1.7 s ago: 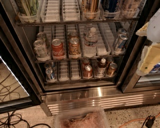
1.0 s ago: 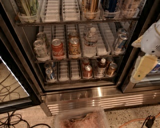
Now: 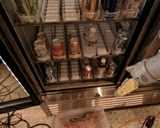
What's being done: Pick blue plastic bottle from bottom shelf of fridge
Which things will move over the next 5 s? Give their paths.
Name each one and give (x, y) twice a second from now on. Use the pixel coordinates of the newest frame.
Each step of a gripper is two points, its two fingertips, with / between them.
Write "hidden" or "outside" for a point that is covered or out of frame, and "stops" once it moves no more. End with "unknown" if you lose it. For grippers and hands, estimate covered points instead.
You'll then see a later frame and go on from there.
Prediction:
robot gripper: (116, 95)/(126, 69) (114, 97)/(125, 73) (108, 101)/(122, 79) (101, 105)/(118, 85) (94, 109)/(114, 91) (95, 107)/(115, 89) (93, 103)/(115, 87) (91, 100)/(114, 86) (90, 97)/(114, 86) (90, 95)/(115, 86) (90, 94)/(115, 86)

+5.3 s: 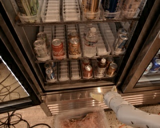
robot gripper: (90, 94)/(114, 86) (89, 94)/(113, 87) (88, 92)/(113, 87) (88, 91)/(114, 86) (88, 90)/(114, 85) (88, 88)/(112, 83) (90, 84)/(110, 80) (93, 79)/(109, 77) (93, 77)/(110, 74) (93, 76)/(109, 73) (92, 75)/(108, 73)

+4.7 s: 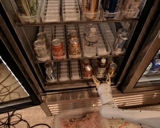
plastic tea bottle with white cap: (100, 69) (100, 69) (100, 69) (100, 69) (99, 69) (99, 69) (100, 68) (100, 69) (100, 71) (100, 74) (101, 76)
robot gripper: (92, 75)/(109, 73) (92, 75)/(107, 73) (93, 74)/(106, 72) (93, 73)/(105, 71) (94, 73)/(104, 71) (94, 73)/(104, 71) (94, 72)/(105, 70) (94, 72)/(105, 69) (94, 72)/(105, 70) (94, 73)/(106, 71) (95, 75)/(107, 73)

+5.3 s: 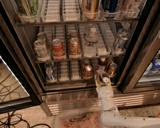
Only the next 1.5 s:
plastic tea bottle with white cap: (102, 77) (104, 79) (104, 81) (104, 82)
robot gripper: (95, 77)/(108, 75) (96, 79)/(110, 77) (97, 81)/(111, 79) (97, 82)/(111, 80)

